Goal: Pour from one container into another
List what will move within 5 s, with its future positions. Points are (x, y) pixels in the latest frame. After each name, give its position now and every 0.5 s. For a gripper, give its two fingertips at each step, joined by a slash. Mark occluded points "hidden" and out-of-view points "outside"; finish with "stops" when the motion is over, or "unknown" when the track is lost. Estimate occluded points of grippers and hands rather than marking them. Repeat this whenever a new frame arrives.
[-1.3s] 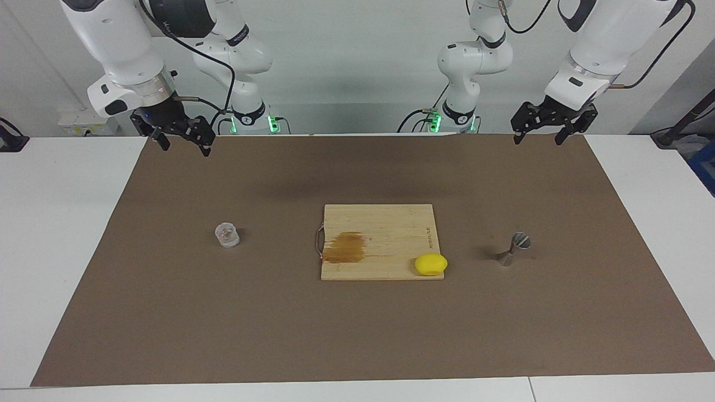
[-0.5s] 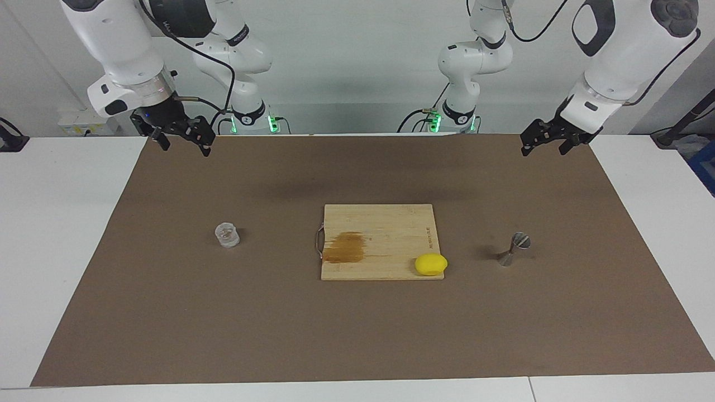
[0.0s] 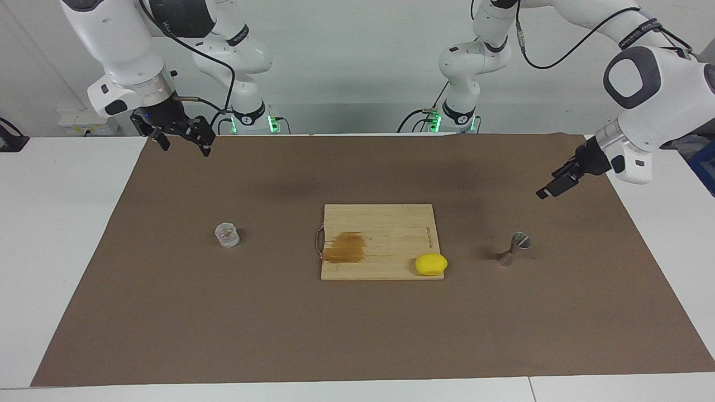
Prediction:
robot's left gripper: (541, 195)/(556, 177) (555, 218)/(544, 190) (550, 229)/(533, 200) (550, 245)/(529, 217) (540, 249)/(518, 222) (536, 252)/(513, 226) (533, 255)/(510, 229) stops

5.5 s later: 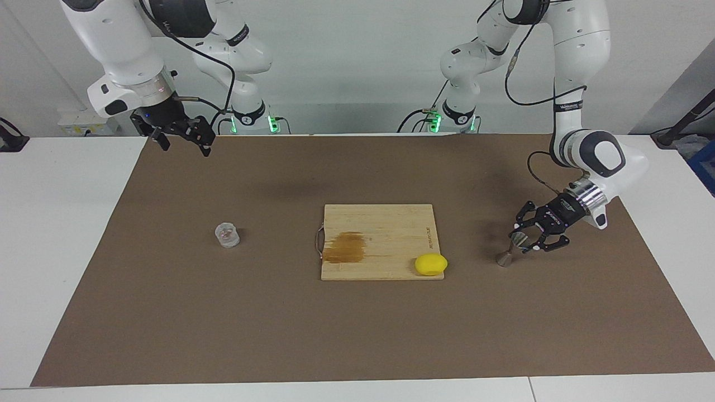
metal jigger: (513, 249) (487, 241) (446, 239) (404, 239) (377, 238) (361, 237) stops
robot's left gripper: (525, 252)/(512, 238) (508, 247)/(497, 232) (459, 241)/(448, 225) (409, 242)/(396, 227) (382, 241)/(369, 227) (366, 242)/(355, 229) (360, 240)/(349, 227) (362, 242)/(351, 229) (371, 245)/(349, 221) (370, 238)/(347, 214) (385, 241)/(366, 214)
robot's right gripper: (168, 147)/(206, 153) (168, 147)/(206, 153) (168, 147)/(206, 153) (168, 147)/(206, 153) (168, 147)/(205, 153) (167, 149)/(204, 154) (173, 148)/(204, 160) (178, 165)/(192, 186) (182, 192)/(184, 218) (196, 213)/(193, 240) (203, 222)/(202, 248)

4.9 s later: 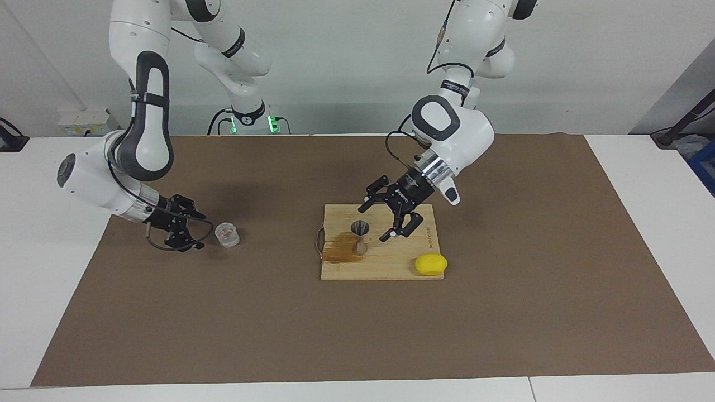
small clear glass: (227, 234) (227, 234) (227, 234) (227, 233) (229, 231) (242, 231) (276, 229) (306, 228) (330, 227) (341, 225) (346, 225)
robot's left gripper: (382, 241)/(362, 214) (412, 245)/(399, 217) (444, 247)/(433, 221) (488, 246)/(481, 221) (525, 221)/(531, 200) (532, 201)/(558, 189) (516, 161)/(552, 159) (518, 141)/(556, 140) stops
robot's right gripper: (203, 220)/(202, 246) (211, 226)/(209, 252) (224, 225)/(223, 251) (229, 225)/(229, 248) (230, 231)/(230, 244) (245, 230)/(244, 245) (276, 227)/(275, 243) (305, 227)/(304, 244) (327, 225)/(327, 241) (333, 224)/(335, 240) (333, 226)/(338, 241)

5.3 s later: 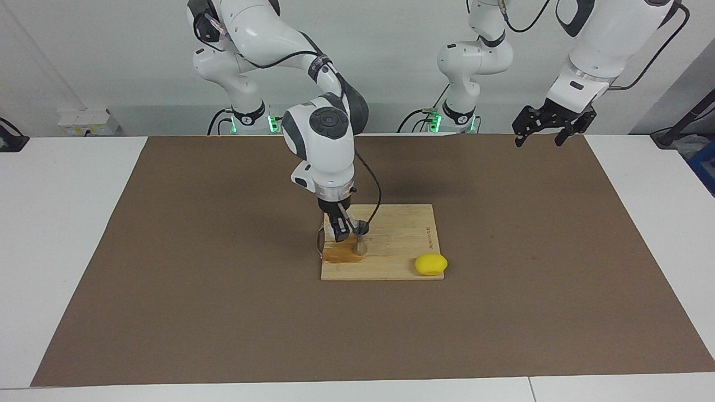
small clear glass: (346, 226) (347, 226) (349, 226) (348, 225) (335, 225) (299, 234) (257, 238) (233, 240) stops
robot's right gripper: (334, 225)/(339, 240) (333, 223)/(339, 237) (337, 222)/(344, 236) (339, 222)/(344, 237) (331, 225)/(336, 241) (296, 235)/(299, 251) (258, 237)/(258, 252) (238, 237)/(237, 251) (234, 232)/(230, 253) (216, 226)/(214, 250) (208, 215)/(225, 231)

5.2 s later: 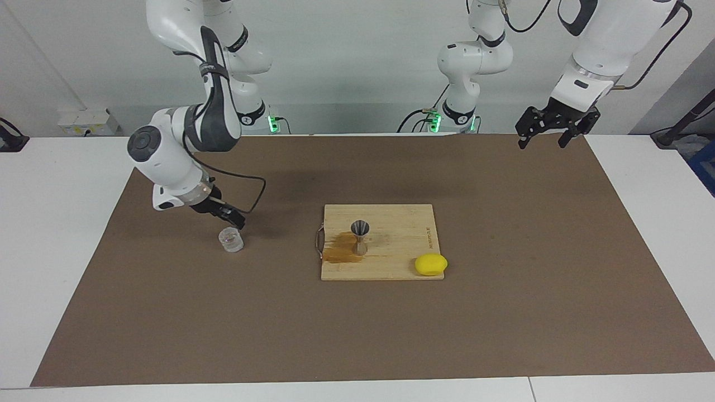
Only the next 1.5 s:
robot's right gripper: (217, 214)/(241, 226) (221, 200)/(252, 207) (180, 153)/(217, 161) (172, 157)/(211, 162)

